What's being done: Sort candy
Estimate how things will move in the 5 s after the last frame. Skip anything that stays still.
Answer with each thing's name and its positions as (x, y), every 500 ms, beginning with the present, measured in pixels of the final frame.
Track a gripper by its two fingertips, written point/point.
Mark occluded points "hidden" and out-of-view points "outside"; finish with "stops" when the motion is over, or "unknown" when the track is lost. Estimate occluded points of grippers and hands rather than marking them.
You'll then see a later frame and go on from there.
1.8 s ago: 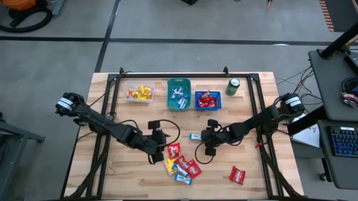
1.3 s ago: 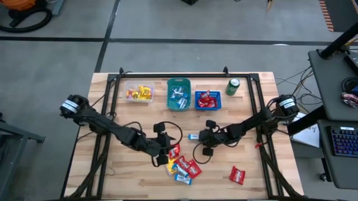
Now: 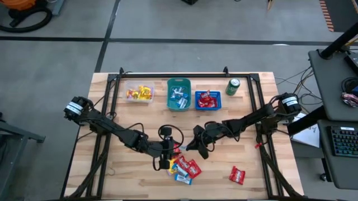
blue and white candy bar: (184, 148) (183, 147) (183, 143) (182, 137) (182, 130) (181, 120) (180, 105) (178, 91) (178, 88) stops
robot's left gripper: (181, 145)/(181, 152) (179, 147)/(179, 147) (179, 143)/(179, 143) (181, 143)/(181, 144) (178, 140)/(178, 143) (164, 133)/(165, 137) (160, 136)/(161, 140) (159, 136)/(159, 140) (162, 140)/(163, 144) (166, 145)/(167, 152) (173, 150)/(174, 157)
robot's right gripper: (186, 148)/(186, 148) (185, 148)/(185, 145) (184, 147)/(183, 139) (184, 144)/(184, 143) (184, 142)/(184, 142) (185, 110)/(186, 110) (184, 84)/(184, 84) (178, 85)/(179, 82) (181, 91)/(182, 87) (188, 121)/(188, 116) (198, 145)/(198, 140)

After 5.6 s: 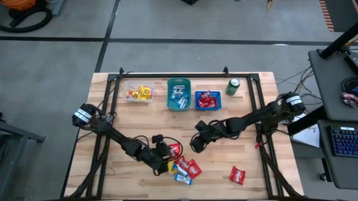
red candy packet: (174, 150) (174, 150) (173, 150) (173, 150) (172, 150) (178, 138) (185, 124) (193, 112) (201, 100) (202, 96) (203, 96)
robot's left gripper: (172, 149)/(173, 156) (168, 149)/(169, 154) (167, 150)/(167, 153) (167, 150)/(167, 153) (166, 150)/(167, 153) (166, 150)/(166, 153) (165, 148)/(165, 151) (165, 140)/(166, 143) (165, 140)/(165, 143) (165, 140)/(166, 143) (169, 149)/(170, 154)
robot's right gripper: (190, 144)/(193, 142) (181, 148)/(184, 145) (177, 150)/(179, 147) (177, 151)/(179, 148) (174, 149)/(175, 147) (175, 144)/(175, 144) (191, 117)/(191, 117) (208, 93)/(208, 93) (205, 94)/(206, 94) (203, 95)/(208, 92) (200, 109)/(203, 104)

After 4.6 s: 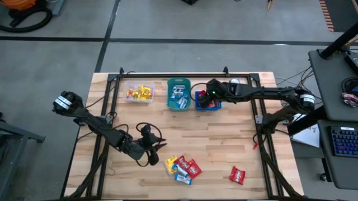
yellow candy packet: (171, 165) (171, 165) (171, 165) (170, 160) (168, 154) (166, 147) (153, 117) (142, 93) hidden (128, 91) (129, 92)
robot's left gripper: (166, 141)/(167, 144) (169, 152)/(169, 158) (169, 157)/(169, 163) (168, 157)/(169, 163) (167, 157)/(167, 157) (161, 146)/(161, 146) (141, 110)/(141, 110) (123, 91)/(123, 91) (125, 89)/(125, 89) (132, 86)/(134, 90) (138, 89)/(140, 94)
robot's right gripper: (202, 95)/(207, 93) (200, 114)/(203, 109) (202, 132)/(203, 126) (200, 140)/(202, 134) (199, 142)/(200, 136) (197, 141)/(198, 135) stops

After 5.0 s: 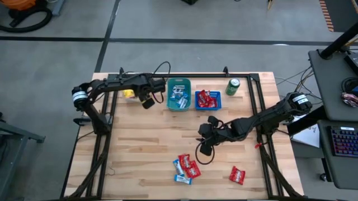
red candy packet: (237, 175) (237, 175) (237, 175) (237, 175) (237, 175) (237, 175) (237, 175) (237, 175) (234, 170) (230, 161) (216, 147)
robot's left gripper: (138, 89)/(140, 94) (136, 100)/(139, 104) (158, 121)/(160, 125) (157, 128)/(159, 132) (154, 125)/(156, 129) (155, 121)/(157, 126) (157, 122)/(159, 127) (159, 124)/(161, 128) (160, 124)/(162, 128) stops
robot's right gripper: (197, 139)/(198, 133) (199, 144)/(200, 138) (192, 135)/(195, 130) (190, 134)/(192, 129) (194, 127)/(197, 122) (192, 122)/(195, 118) (198, 145)/(200, 141) (219, 157)/(224, 154) (240, 172)/(246, 169) (237, 175)/(242, 172) (217, 144)/(221, 139)

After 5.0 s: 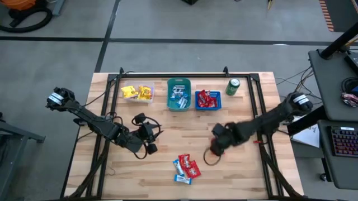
red candy packet: (216, 147) (217, 147) (217, 147) (217, 147) (216, 146) (210, 141) (206, 109) (207, 98) stops
robot's left gripper: (161, 126)/(163, 130) (164, 134)/(164, 137) (163, 131)/(164, 133) (161, 131)/(162, 132) (161, 130)/(161, 132) (161, 131)/(161, 132) (162, 131)/(162, 132) (162, 129)/(162, 131) (163, 127)/(164, 128) (167, 131)/(169, 136) (174, 148)/(175, 156)
robot's right gripper: (217, 144)/(221, 139) (211, 131)/(214, 128) (223, 146)/(226, 143) (218, 149)/(224, 144) (217, 146)/(219, 145) (212, 141)/(212, 141) (209, 110)/(209, 110) (216, 95)/(216, 95) (210, 95)/(213, 92) (210, 122)/(211, 118) (215, 154)/(216, 151)

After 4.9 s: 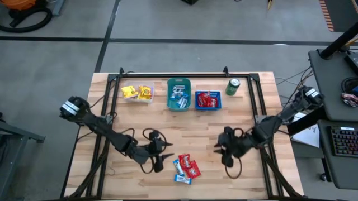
red candy packet: (185, 161) (185, 161) (184, 161) (184, 159) (188, 153) (195, 152) (195, 152) (197, 136) (200, 116) (202, 96) (202, 98)
robot's left gripper: (172, 145)/(174, 153) (185, 155)/(186, 163) (182, 154)/(183, 160) (182, 156)/(182, 156) (185, 147)/(185, 147) (193, 150)/(193, 150) (194, 150)/(194, 150) (192, 146)/(193, 149) (181, 136)/(182, 143) (165, 125)/(167, 130) (163, 125)/(166, 130)
robot's right gripper: (214, 150)/(214, 147) (215, 159)/(215, 156) (212, 159)/(213, 155) (209, 154)/(210, 150) (201, 150)/(202, 146) (197, 155)/(199, 148) (196, 151)/(196, 151) (198, 145)/(198, 145) (205, 111)/(205, 111) (205, 96)/(205, 96) (202, 97)/(203, 97)

